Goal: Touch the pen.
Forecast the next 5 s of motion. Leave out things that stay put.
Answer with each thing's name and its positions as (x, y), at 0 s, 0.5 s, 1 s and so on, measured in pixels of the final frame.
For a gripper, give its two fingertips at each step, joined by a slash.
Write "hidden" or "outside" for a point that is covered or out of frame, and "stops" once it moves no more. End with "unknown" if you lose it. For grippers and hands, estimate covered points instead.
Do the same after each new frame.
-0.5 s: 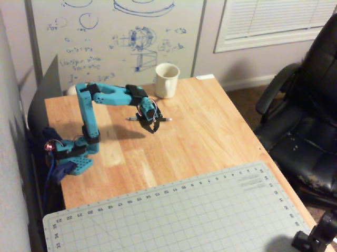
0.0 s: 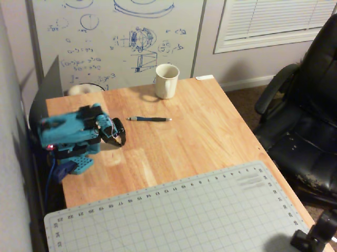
robot gripper: (121, 146)/(123, 145) (122, 146)/(124, 145) (123, 145)/(125, 144) (124, 145)/(126, 144) (124, 145)/(126, 144) (125, 140)/(127, 139) (127, 127)/(130, 125) (136, 120)/(139, 118) (144, 118)/(147, 120) (145, 119)/(148, 120) (145, 117)/(148, 116)

